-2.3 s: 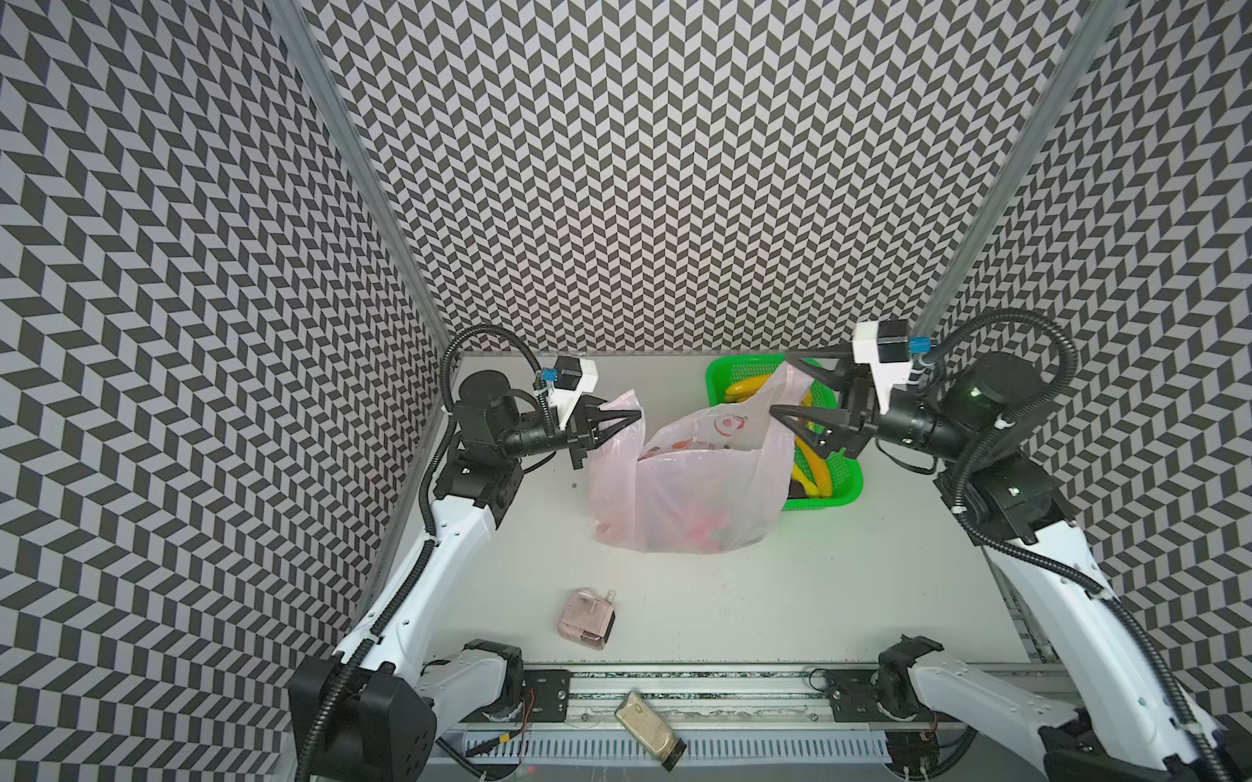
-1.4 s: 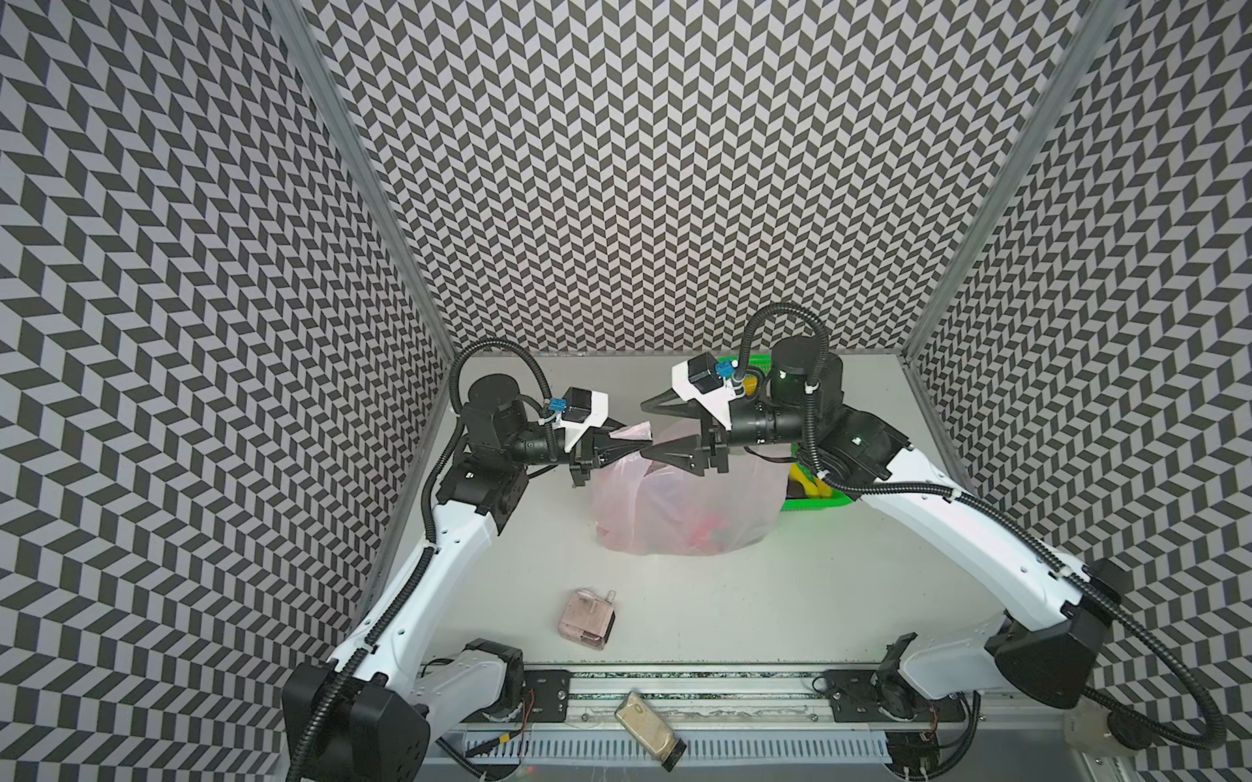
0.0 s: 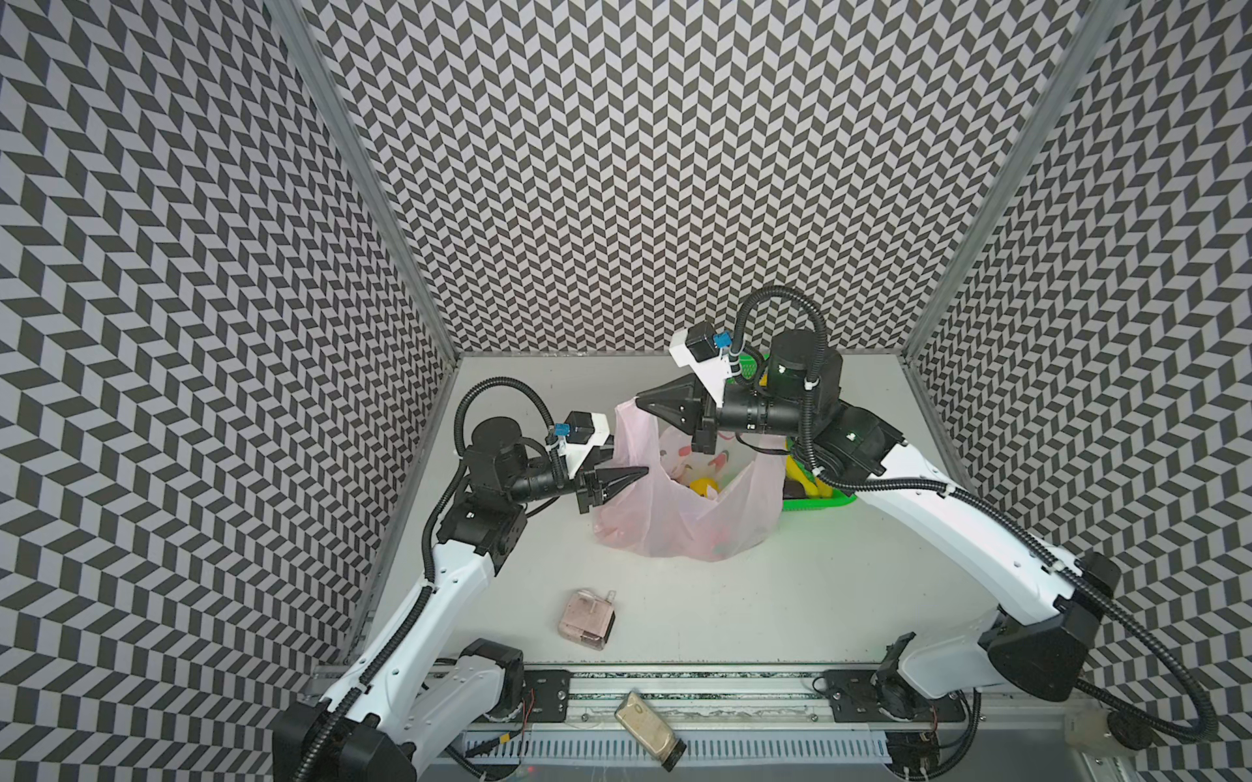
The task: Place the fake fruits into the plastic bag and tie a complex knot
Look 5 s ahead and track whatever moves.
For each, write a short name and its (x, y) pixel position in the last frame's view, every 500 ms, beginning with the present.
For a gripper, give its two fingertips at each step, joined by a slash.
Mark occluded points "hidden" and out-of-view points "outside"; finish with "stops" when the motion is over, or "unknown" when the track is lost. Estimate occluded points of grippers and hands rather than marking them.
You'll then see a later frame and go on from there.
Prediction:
robot's left gripper: (640, 444)/(647, 468) (639, 402)/(655, 437) (657, 425)/(658, 427) (657, 459)/(659, 462) (660, 468)/(660, 469) (664, 477)/(664, 477) (666, 478)/(666, 478) (652, 459)/(656, 469) (663, 428)/(668, 447) (665, 452)/(666, 455) (662, 471)/(663, 471)
robot's right gripper: (638, 399)/(639, 398) (638, 396)/(638, 394) (641, 390)/(641, 389) (647, 388)/(648, 386) (655, 387)/(657, 381) (663, 431)/(669, 383) (643, 422)/(643, 417) (643, 412)/(643, 410) (641, 411)/(641, 409) (640, 408)/(640, 406) (642, 402)/(642, 398)

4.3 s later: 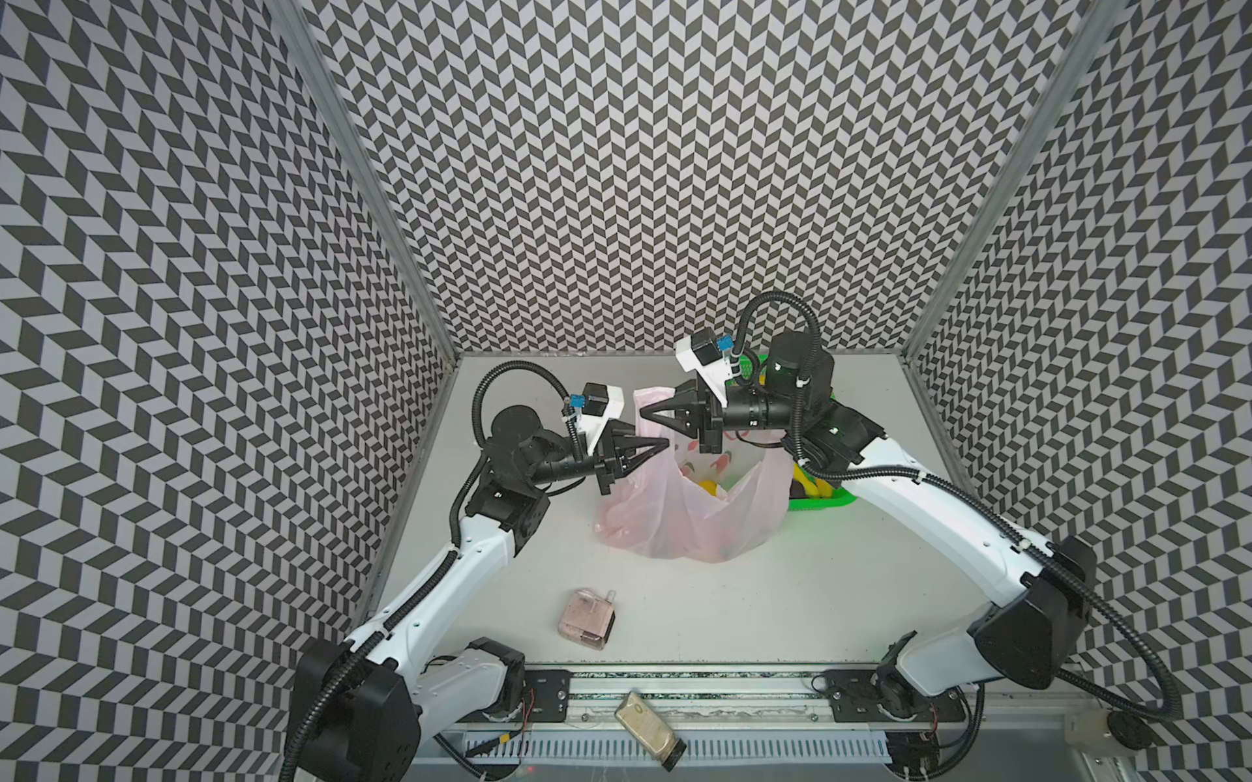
robot's left gripper: (667, 438)/(669, 442) (663, 469)/(663, 470) (658, 467)/(658, 467) (647, 457)/(647, 458) (646, 458)/(647, 458) (622, 431)/(637, 451) (656, 424)/(670, 468) (745, 391)/(766, 433) (752, 388)/(766, 416) (763, 404)/(765, 410) (762, 402)/(767, 414)
robot's right gripper: (641, 410)/(641, 409) (642, 401)/(642, 400) (667, 371)/(671, 342) (806, 378)/(829, 345) (775, 435)/(780, 420) (759, 431)/(759, 430) (757, 432)/(758, 431) (756, 434)/(756, 433) stops

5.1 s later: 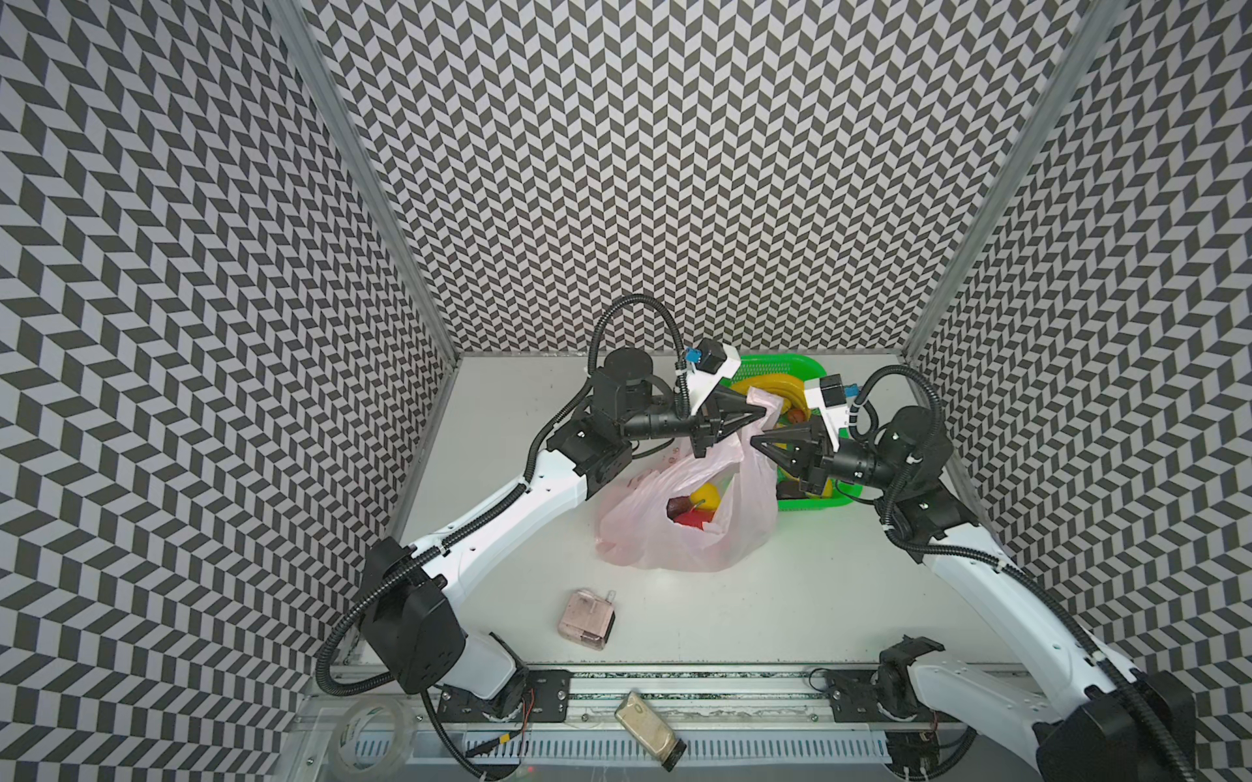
robot's left gripper: (764, 406)/(766, 411) (751, 394)/(751, 395) (747, 394)/(748, 395) (743, 394)/(743, 395) (735, 389)/(735, 390) (702, 362)/(707, 380) (635, 403)/(652, 449) (658, 438)/(668, 495) (686, 471)/(689, 524) (715, 481)/(717, 528) (726, 510)/(727, 523)
robot's right gripper: (750, 440)/(750, 439) (769, 436)/(779, 403) (736, 431)/(744, 376) (708, 422)/(707, 401) (706, 444)/(705, 437) (707, 444)/(707, 442) (717, 437)/(717, 435) stops

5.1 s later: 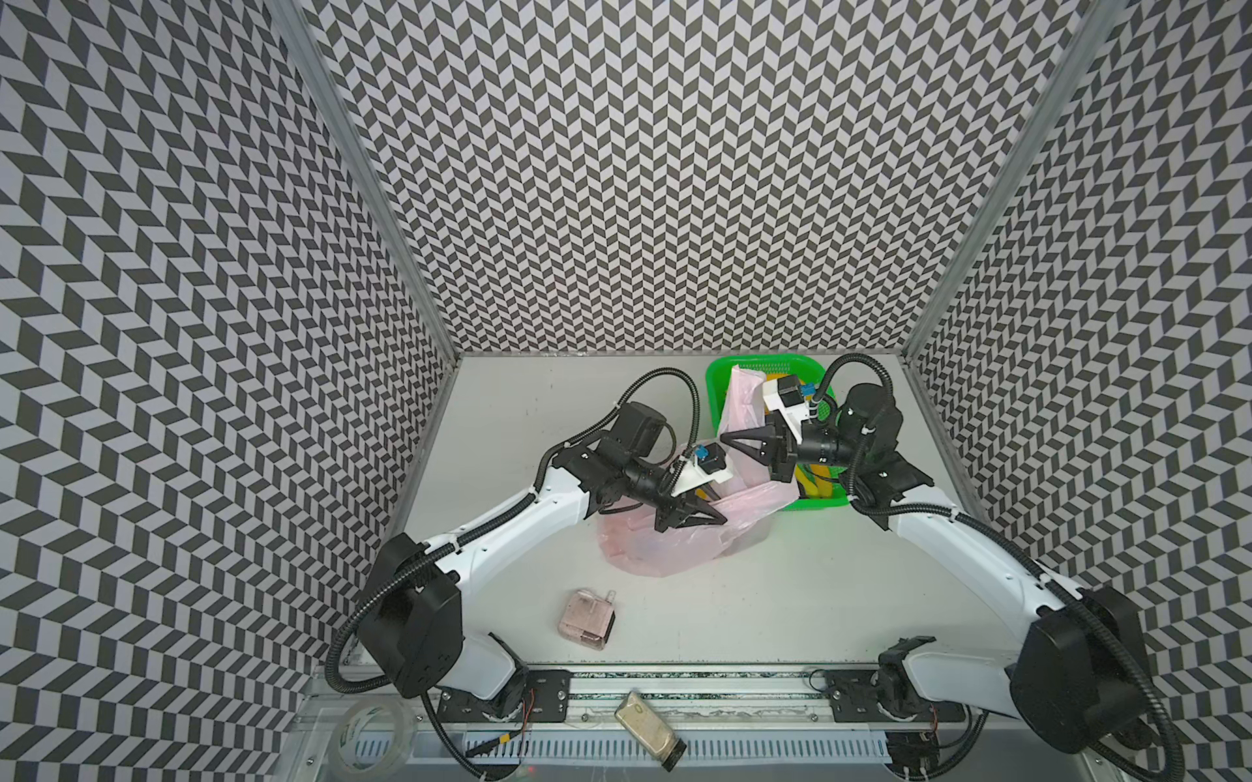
pink plastic bag: (702, 500) (704, 489) (701, 481) (695, 478) (692, 476) (689, 480) (691, 492) stops
robot's left gripper: (726, 509)/(726, 521) (692, 496)/(692, 496) (637, 443)/(637, 443) (622, 424)/(623, 424) (612, 418)/(613, 418) (642, 434)/(643, 434) (661, 468)/(661, 468) (675, 474)/(675, 475) (677, 475)/(677, 475) (680, 461)/(680, 462) (686, 456)/(686, 457)
robot's right gripper: (722, 436)/(722, 434) (742, 419)/(743, 418) (752, 413)/(752, 412) (767, 405)/(768, 404) (766, 408)/(767, 407) (722, 418)/(722, 417) (712, 442)/(713, 434) (728, 452)/(730, 427) (736, 441)/(736, 432) (724, 446)/(724, 442) (738, 453)/(743, 419)

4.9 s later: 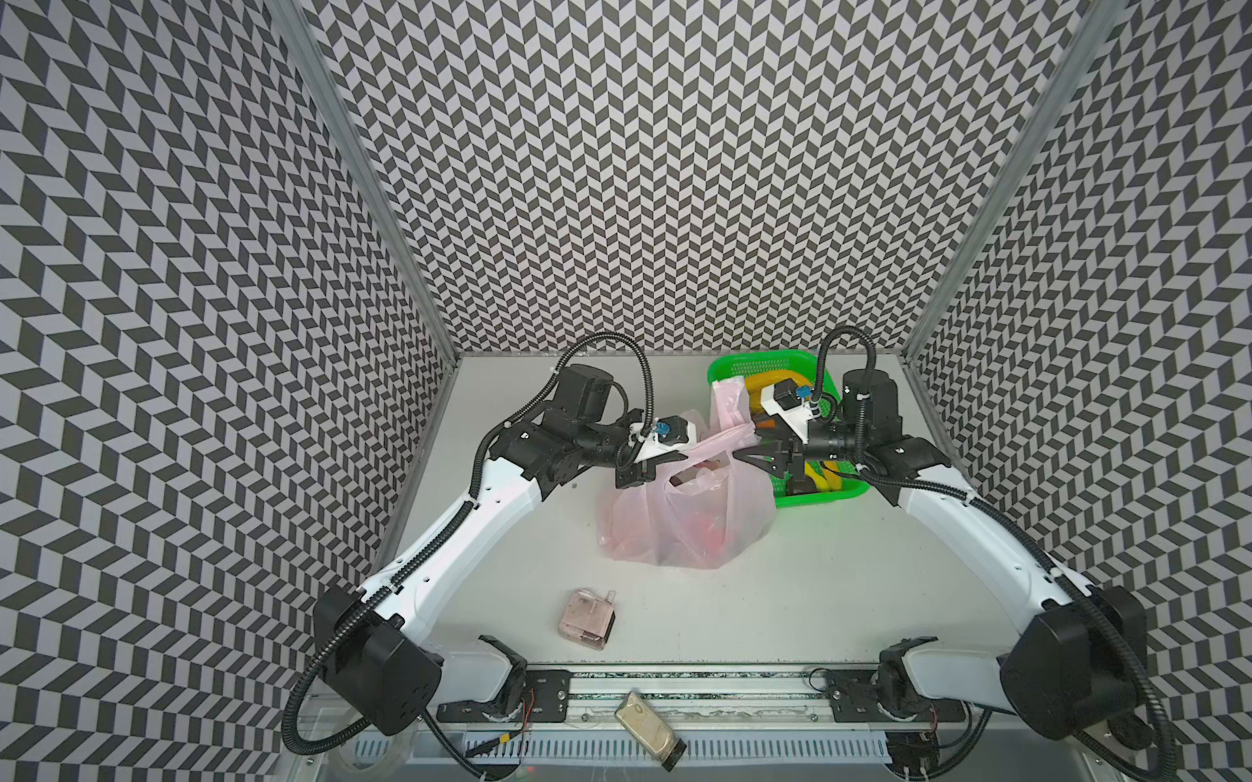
robot's left gripper: (686, 455)/(686, 456) (687, 452)/(687, 452) (689, 449)/(690, 449) (695, 444)/(695, 445) (693, 442)/(693, 443) (689, 428)/(690, 428) (672, 406)/(681, 436) (643, 348)/(669, 387) (685, 332)/(705, 367) (719, 362)/(720, 412) (727, 378)/(731, 428)
robot's right gripper: (734, 453)/(737, 427) (743, 456)/(745, 406) (725, 463)/(722, 414) (721, 455)/(718, 419) (719, 434)/(719, 429) stops

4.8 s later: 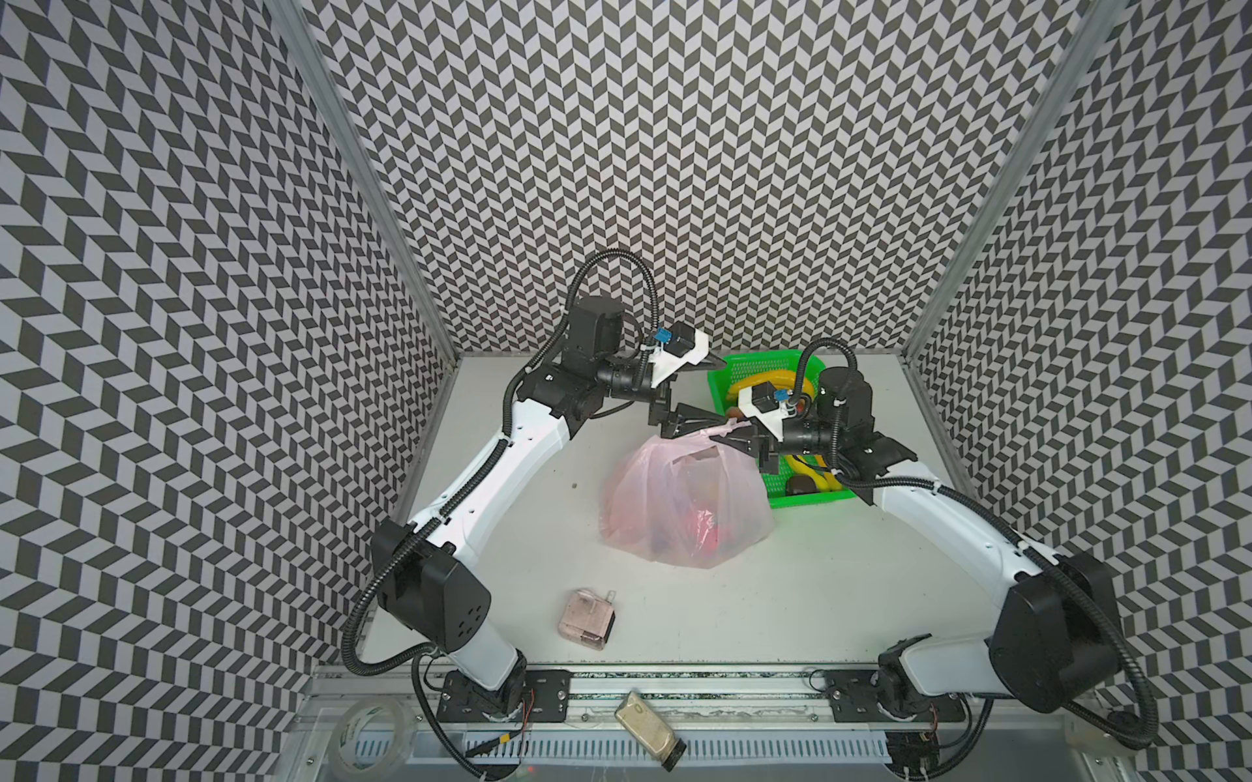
robot's left gripper: (726, 367)/(727, 419) (719, 393)/(726, 439) (717, 406)/(722, 430) (717, 420)/(718, 425) (715, 424)/(715, 425) (713, 428)/(713, 429) (710, 433)/(710, 433) (709, 431)/(709, 432) (696, 410)/(702, 443) (683, 423)/(684, 428) (690, 421)/(690, 421)
robot's right gripper: (709, 436)/(709, 434) (712, 433)/(712, 431) (715, 429)/(715, 427) (715, 427)/(716, 425) (718, 442)/(723, 417) (734, 449)/(745, 400) (717, 444)/(724, 413) (713, 443)/(716, 430) (711, 439)/(712, 437) stops

